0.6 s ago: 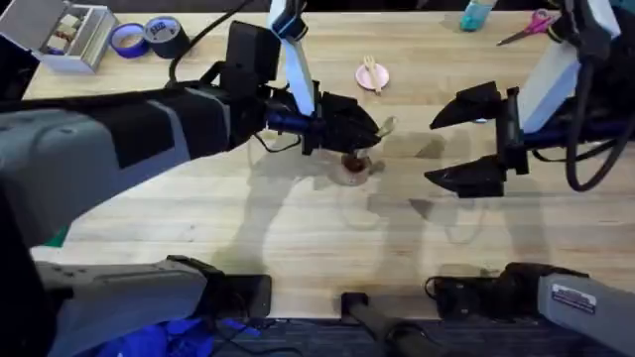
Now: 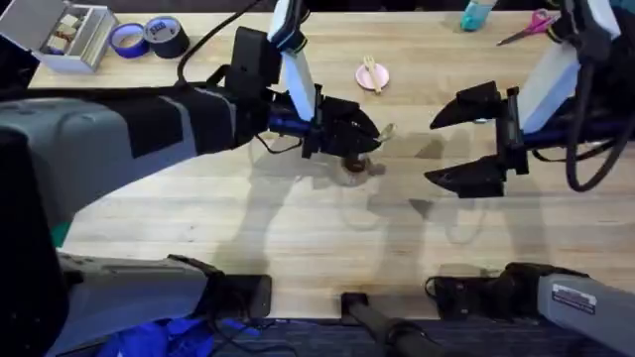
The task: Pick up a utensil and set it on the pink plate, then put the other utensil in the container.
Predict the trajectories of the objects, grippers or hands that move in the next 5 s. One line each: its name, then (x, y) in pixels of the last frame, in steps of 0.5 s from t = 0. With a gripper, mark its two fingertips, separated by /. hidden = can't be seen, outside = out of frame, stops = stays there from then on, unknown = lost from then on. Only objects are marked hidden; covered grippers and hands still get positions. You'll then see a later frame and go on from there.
wooden spoon: (373, 144) (370, 148) (367, 153) (364, 156) (362, 156) (364, 155) stops
robot's left gripper: (379, 138)/(379, 138) (374, 145)/(374, 145) (370, 151)/(370, 152) (367, 151)/(367, 151) (365, 152)/(365, 152) (364, 150)/(365, 154) (360, 135)/(368, 169) (357, 123)/(366, 159) (306, 76)/(335, 102) (246, 98)/(290, 102) (202, 123)/(253, 116)
robot's right gripper: (427, 171)/(431, 126) (427, 172)/(432, 127) (427, 172)/(432, 127) (427, 172)/(432, 127) (427, 172)/(432, 127) (427, 172)/(432, 127) (427, 172)/(432, 127) (427, 172)/(432, 127) (428, 169)/(435, 127) (448, 128)/(478, 99) (515, 127)/(577, 114)

